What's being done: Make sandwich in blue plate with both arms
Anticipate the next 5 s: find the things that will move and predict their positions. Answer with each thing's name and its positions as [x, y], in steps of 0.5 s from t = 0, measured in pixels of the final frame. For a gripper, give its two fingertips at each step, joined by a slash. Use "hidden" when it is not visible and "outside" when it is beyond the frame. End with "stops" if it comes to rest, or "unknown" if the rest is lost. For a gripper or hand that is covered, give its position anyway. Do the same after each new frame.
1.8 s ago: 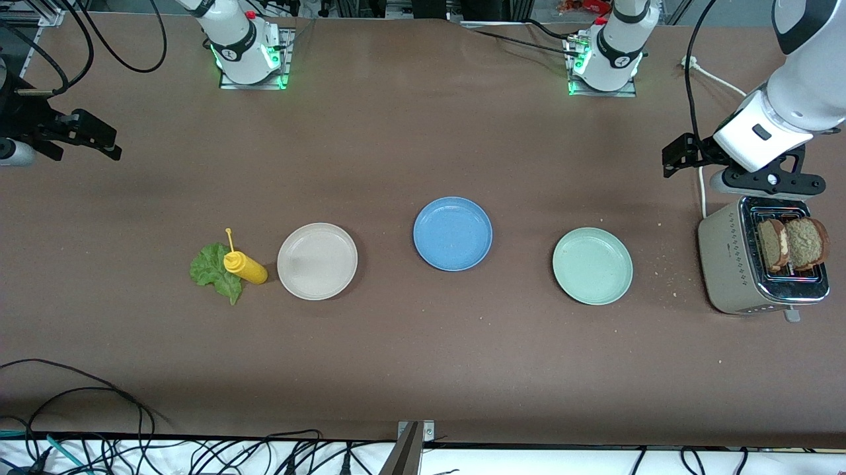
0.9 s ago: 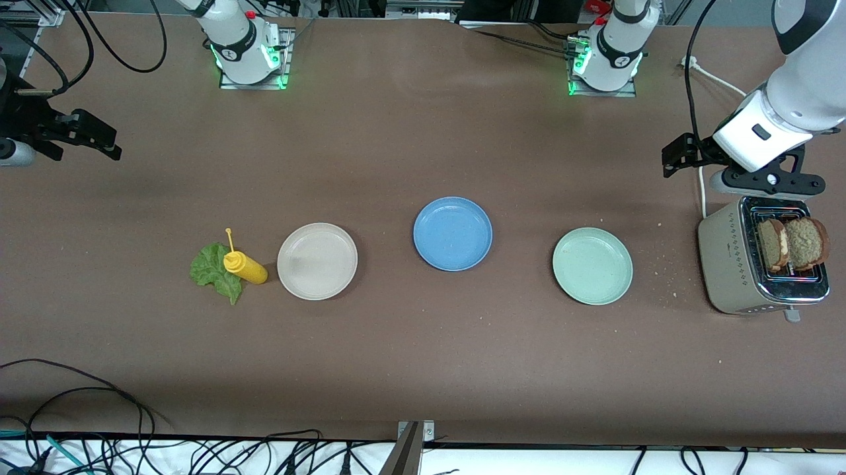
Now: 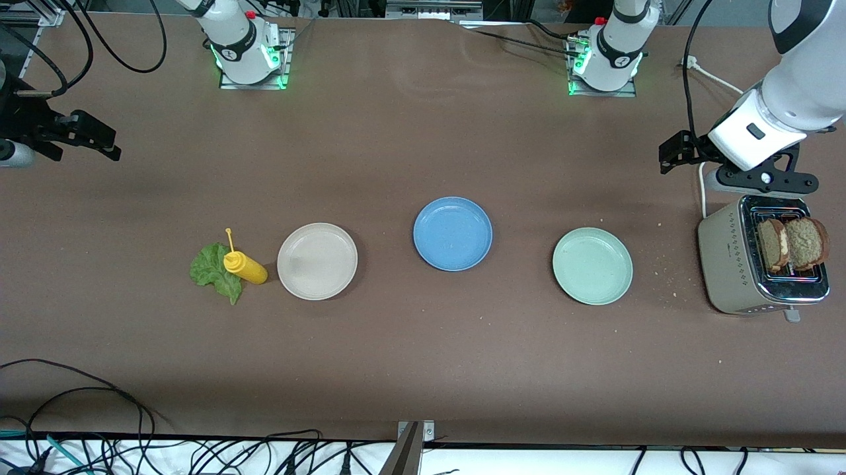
bread slice: [771, 245] [771, 245] [771, 245] [771, 245] [771, 245] [771, 245] [771, 245] [766, 237] [760, 226] [687, 222] [541, 211]
robot's left gripper: [664, 168]/[716, 174] [661, 167]/[712, 172] [662, 168]/[713, 172] [661, 169]/[713, 173] [715, 205]/[764, 205] [746, 232]/[796, 236] [752, 241]/[796, 246] [767, 243]/[777, 244] [781, 223]/[786, 223] [696, 210]/[700, 212] [552, 207]/[556, 209]
robot's right gripper: [62, 156]/[115, 156] [61, 155]/[115, 156] [61, 155]/[114, 156] [60, 155]/[114, 156] [60, 155]/[114, 156] [60, 155]/[114, 156] [60, 155]/[114, 156] [60, 156]/[114, 156] [53, 156]/[106, 158] [92, 190]/[139, 192] [121, 233]/[164, 234]

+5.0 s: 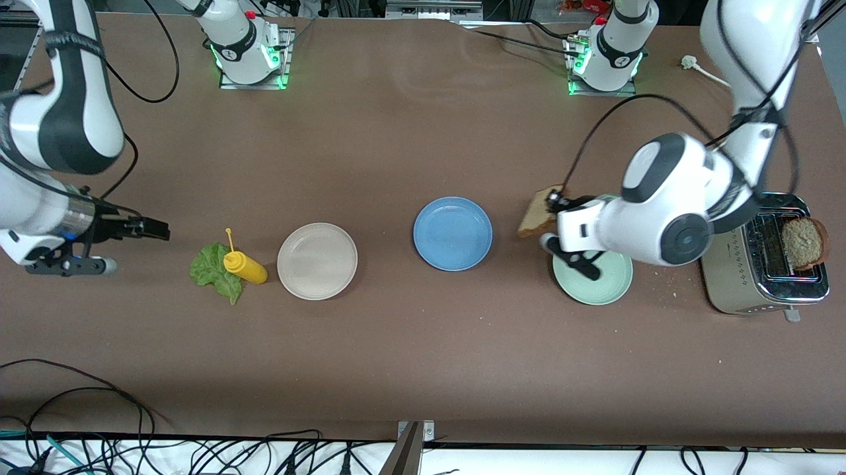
bread slice: [541, 211] [472, 216] [453, 230] stops
robot's left gripper: [552, 207]/[556, 209] [479, 215]/[482, 217] [462, 230]/[466, 234] [485, 240]/[500, 261] [521, 237]/[540, 266] [564, 226]/[593, 256] [604, 187]/[653, 206] [652, 164]/[703, 174] [645, 167]/[695, 177] stops
robot's right gripper: [121, 233]/[164, 234] [150, 272]/[189, 272] [174, 277]/[210, 277] [188, 277]/[223, 276] [194, 276]/[226, 273] [199, 268]/[205, 267] [199, 265]/[210, 263] [193, 277]/[226, 271] [196, 279]/[225, 272] [206, 280]/[217, 277] [207, 279]/[211, 278]

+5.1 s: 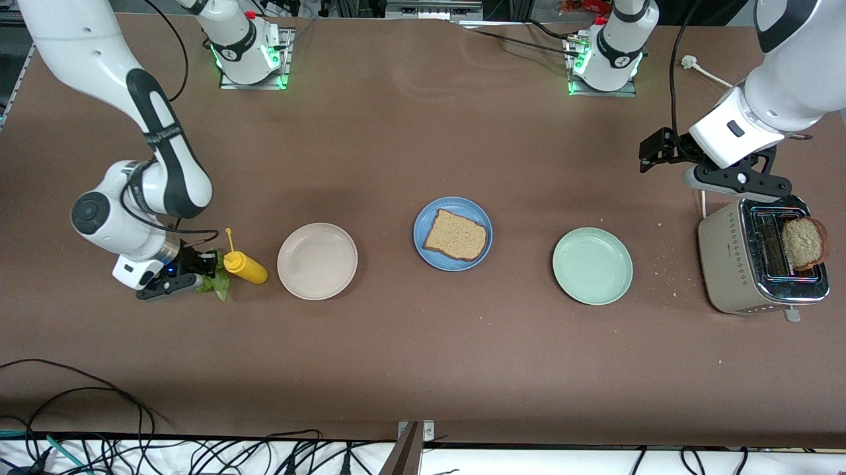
green lettuce leaf: [213, 272] [193, 246] [180, 218] [274, 219] [350, 218] [425, 217] [452, 218] [452, 223] [450, 229] [445, 231] [440, 228]
robot's right gripper: [205, 277]/[210, 275] [184, 250]/[189, 248] [170, 222]/[174, 220] [263, 223]/[268, 222] [359, 221]/[363, 222] [431, 218]/[435, 219] [453, 219]/[456, 221] [451, 226]/[454, 227] [445, 228]/[464, 236] [424, 224]/[458, 240] [391, 233]/[430, 245]

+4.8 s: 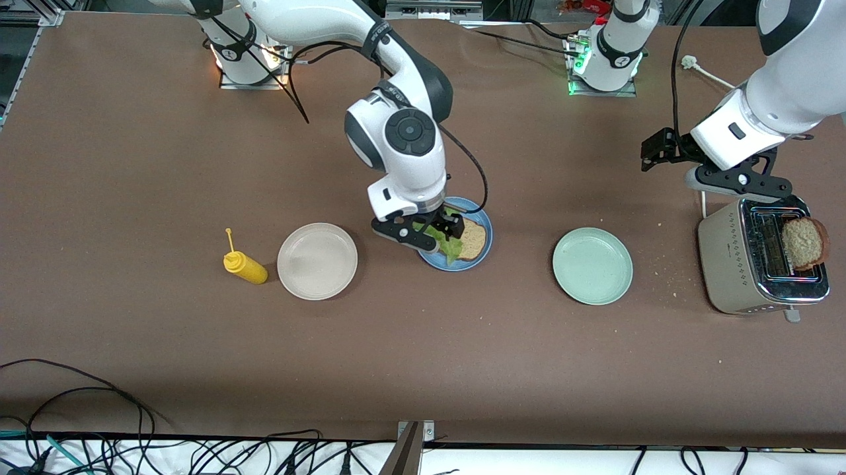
robot's right gripper: [410, 223]/[447, 238] [327, 255]/[368, 260] [246, 257]/[289, 247] [194, 261]/[227, 234] [184, 268]/[198, 230] [203, 276]/[206, 237] [215, 285]/[215, 247] [232, 288]/[232, 251] [251, 291]/[252, 257] [262, 283]/[263, 270] [256, 275]/[256, 267]

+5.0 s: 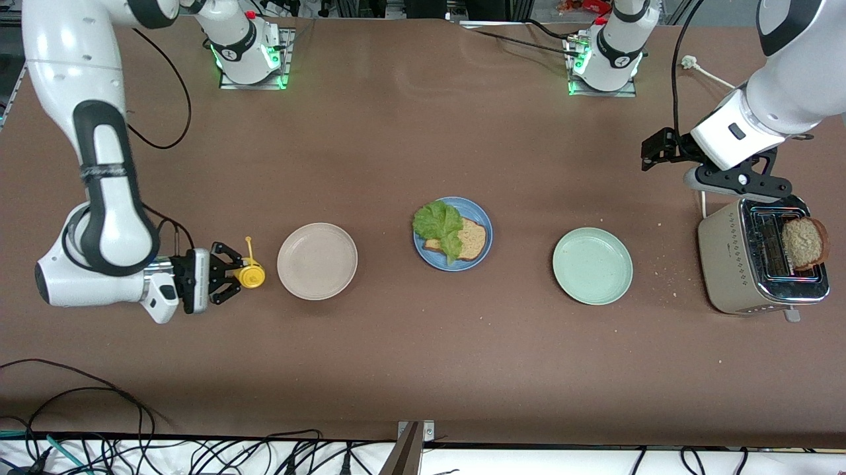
yellow mustard bottle: [250, 274] [302, 265] [352, 231] [377, 203] [374, 210] [369, 212] [338, 227] [282, 248] [240, 264] [241, 266] [247, 267]
robot's right gripper: [256, 275]/[256, 267] [291, 260]/[292, 256] [333, 232]/[334, 228] [367, 204]/[368, 201] [360, 212]/[361, 209] [360, 213]/[361, 210] [323, 230]/[324, 226] [271, 248]/[271, 244] [246, 265]/[246, 261] [252, 267]/[251, 264] [261, 269]/[260, 266]

